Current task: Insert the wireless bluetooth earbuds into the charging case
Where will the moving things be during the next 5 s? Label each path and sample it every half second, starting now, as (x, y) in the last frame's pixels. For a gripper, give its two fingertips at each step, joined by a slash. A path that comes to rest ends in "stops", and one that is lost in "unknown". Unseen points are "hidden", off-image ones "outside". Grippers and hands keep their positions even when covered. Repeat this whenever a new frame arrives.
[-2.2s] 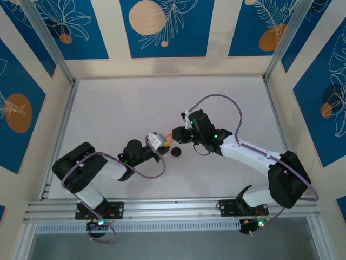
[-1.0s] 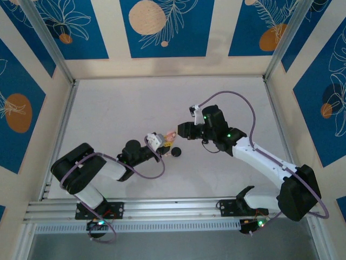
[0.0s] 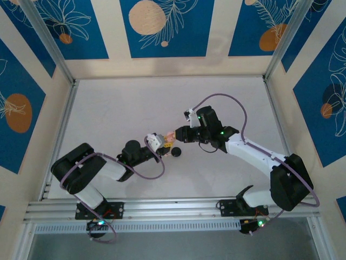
pink charging case: (170, 136) (170, 138) (170, 137) (169, 137) (162, 135) (135, 131) (126, 135) stops
pink earbud: (173, 135) (172, 135) (172, 135) (171, 136) (163, 134) (137, 130) (128, 135) stops
robot's left gripper: (171, 140)/(173, 142) (171, 141)/(172, 143) (170, 140)/(172, 142) (170, 141)/(171, 143) (161, 136)/(163, 137) (135, 133)/(137, 134) (127, 139)/(129, 140) stops
robot's right gripper: (175, 135)/(177, 135) (175, 139)/(178, 139) (176, 134)/(180, 134) (174, 137)/(176, 137) (175, 135)/(178, 134) (171, 142)/(173, 134) (167, 151)/(166, 143) (167, 154)/(166, 147) (167, 156)/(166, 150) stops

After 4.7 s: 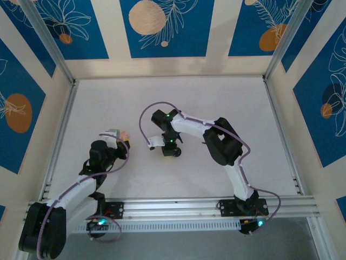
pink charging case: (124, 136) (125, 136) (131, 136) (150, 136) (166, 132) (169, 133) stops
pink earbud: (126, 135) (126, 135) (132, 136) (152, 136) (167, 133) (170, 134) stops
robot's left gripper: (126, 140)/(128, 140) (126, 140)/(128, 140) (132, 140)/(134, 141) (150, 140)/(152, 141) (168, 136)/(169, 137) (171, 137)/(173, 139) stops
robot's right gripper: (167, 155)/(166, 151) (166, 154)/(166, 152) (165, 147)/(165, 145) (168, 135)/(168, 133) (170, 132)/(171, 130) (169, 130)/(170, 128) (170, 130)/(171, 128) (169, 130)/(170, 127) (170, 131)/(171, 129) (170, 135)/(171, 130) (170, 137)/(171, 130)

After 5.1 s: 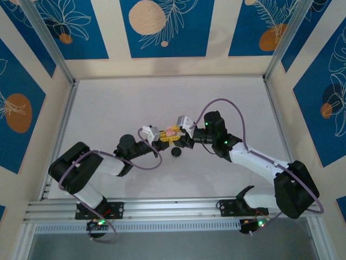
pink charging case: (170, 132) (170, 131) (170, 131) (170, 131) (170, 130) (170, 130) (170, 130) (170, 131) (170, 131) (171, 131) (159, 136)
robot's left gripper: (172, 135)/(173, 137) (172, 134)/(173, 137) (172, 134)/(173, 137) (171, 134)/(172, 136) (171, 134)/(172, 136) (171, 134)/(172, 136) (171, 134)/(172, 136) (172, 136)/(173, 138) (176, 138)/(177, 140) (173, 134)/(175, 136) (155, 132)/(157, 132)
robot's right gripper: (170, 138)/(172, 130) (170, 137)/(172, 128) (175, 129)/(177, 126) (174, 133)/(175, 132) (173, 133)/(174, 133) (171, 133)/(172, 133) (169, 132)/(170, 132) (172, 128)/(176, 124) (174, 129)/(177, 126) (178, 135)/(180, 132) (175, 135)/(185, 136)

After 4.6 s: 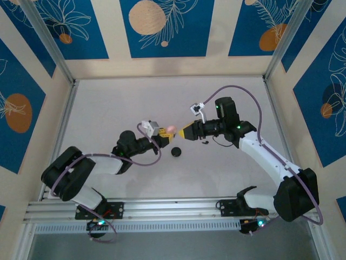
pink charging case: (171, 131) (156, 137) (145, 143) (143, 145) (143, 146) (143, 146) hidden hidden hidden hidden hidden
black charging case: (176, 152) (176, 152) (176, 152) (176, 152) (175, 148) (171, 142) (166, 139) (162, 139) (163, 140) (166, 140) (171, 140)
robot's left gripper: (171, 132)/(172, 134) (152, 135)/(153, 134) (144, 146)/(146, 145) (141, 150)/(145, 147) (132, 144)/(139, 141) (142, 142)/(148, 146) (155, 143)/(160, 149) (158, 139)/(163, 147) (162, 140)/(164, 143) (165, 142)/(166, 145) (171, 142)/(171, 145)
robot's right gripper: (179, 133)/(182, 130) (174, 140)/(184, 141) (172, 151)/(184, 150) (173, 152)/(182, 151) (174, 150)/(181, 149) (168, 141)/(175, 141) (163, 138)/(168, 138) (160, 139)/(165, 140) (160, 140)/(164, 140) (175, 136)/(181, 131) (178, 143)/(179, 137)

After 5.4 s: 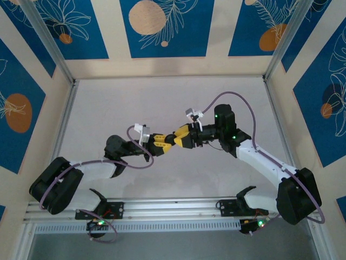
black charging case: (171, 140) (170, 140) (173, 145) (172, 154) (171, 155) (173, 152) (174, 148) (174, 147) (173, 153) stops
robot's left gripper: (171, 141)/(171, 144) (170, 140)/(170, 145) (168, 140)/(170, 151) (167, 148)/(168, 159) (169, 156)/(169, 159) (172, 152)/(172, 155) (173, 148)/(173, 150) (173, 149)/(173, 158) (172, 154)/(172, 162) (172, 156)/(172, 159) (172, 153)/(172, 160)
robot's right gripper: (175, 140)/(174, 135) (174, 139)/(174, 137) (177, 143)/(177, 142) (176, 154)/(176, 152) (173, 157)/(173, 152) (181, 154)/(181, 143) (177, 150)/(176, 147) (177, 150)/(177, 147) (176, 156)/(176, 153) stops

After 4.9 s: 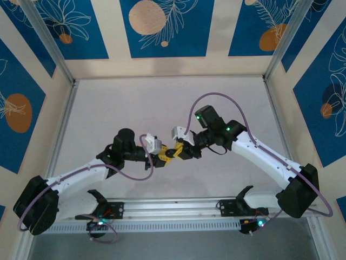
black charging case: (171, 153) (171, 152) (172, 152) (172, 151) (169, 150) (165, 149) (160, 148) (159, 148) (159, 148) (160, 151) (168, 149)
black earbud: hidden hidden (174, 134) (174, 134) (174, 134) (174, 134) (174, 134) (175, 134) (175, 134) (176, 134) (181, 135)
robot's left gripper: (172, 154)/(172, 160) (172, 152)/(172, 159) (172, 153)/(172, 156) (172, 154)/(172, 157) (168, 152)/(169, 155) (161, 150)/(162, 153) (159, 150)/(160, 153) (159, 150)/(160, 152) (158, 151)/(160, 153) (159, 153)/(160, 155) (167, 152)/(168, 154)
robot's right gripper: (175, 155)/(175, 151) (175, 153)/(175, 151) (176, 154)/(176, 145) (181, 144)/(182, 134) (181, 132)/(186, 126) (175, 127)/(183, 127) (172, 131)/(179, 130) (172, 133)/(178, 132) (173, 133)/(177, 133) (175, 134)/(177, 133) (182, 131)/(184, 130)

